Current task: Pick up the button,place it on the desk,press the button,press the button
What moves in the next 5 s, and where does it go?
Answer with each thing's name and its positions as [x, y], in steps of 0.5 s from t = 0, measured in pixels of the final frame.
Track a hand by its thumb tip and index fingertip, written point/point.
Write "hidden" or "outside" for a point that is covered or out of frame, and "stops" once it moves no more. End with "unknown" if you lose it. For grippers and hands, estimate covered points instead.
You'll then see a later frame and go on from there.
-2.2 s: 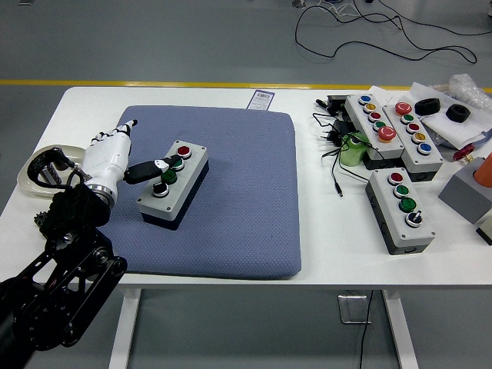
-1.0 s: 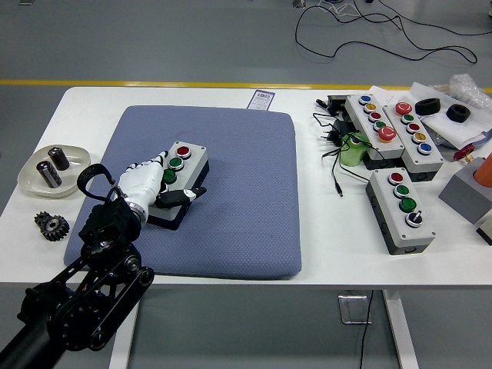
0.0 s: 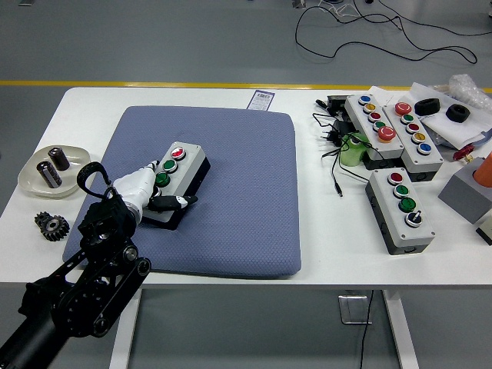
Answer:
gray four-control button box: [173, 185] [174, 184] [171, 182] [169, 179] [175, 176] [190, 184] [197, 195] [195, 198] stops
white and black robot hand: [196, 198]/[158, 163] [197, 192]/[157, 163] [191, 190]/[153, 161] [185, 190]/[153, 156] [187, 193]/[164, 150] [196, 206]/[188, 158] [200, 218]/[202, 167] [198, 220]/[204, 168] [198, 206]/[209, 146] [202, 171]/[210, 97] [208, 145]/[202, 138]

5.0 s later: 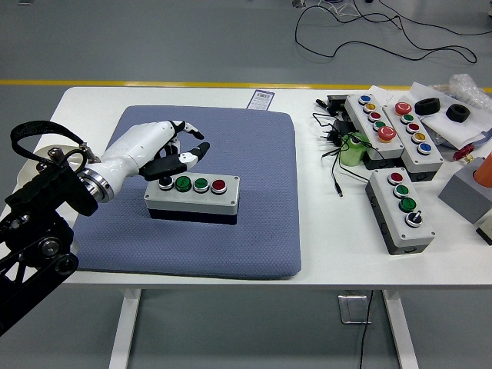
white and black robot hand: [208, 145]/[202, 138] [202, 172]/[196, 174] [215, 178]/[208, 181] [208, 183]/[202, 183] [212, 185]/[206, 185] [226, 186]/[220, 186] [223, 191]/[216, 190] [206, 148]/[201, 145] [139, 109]/[141, 101] [101, 96]/[115, 93] [98, 95]/[116, 93]

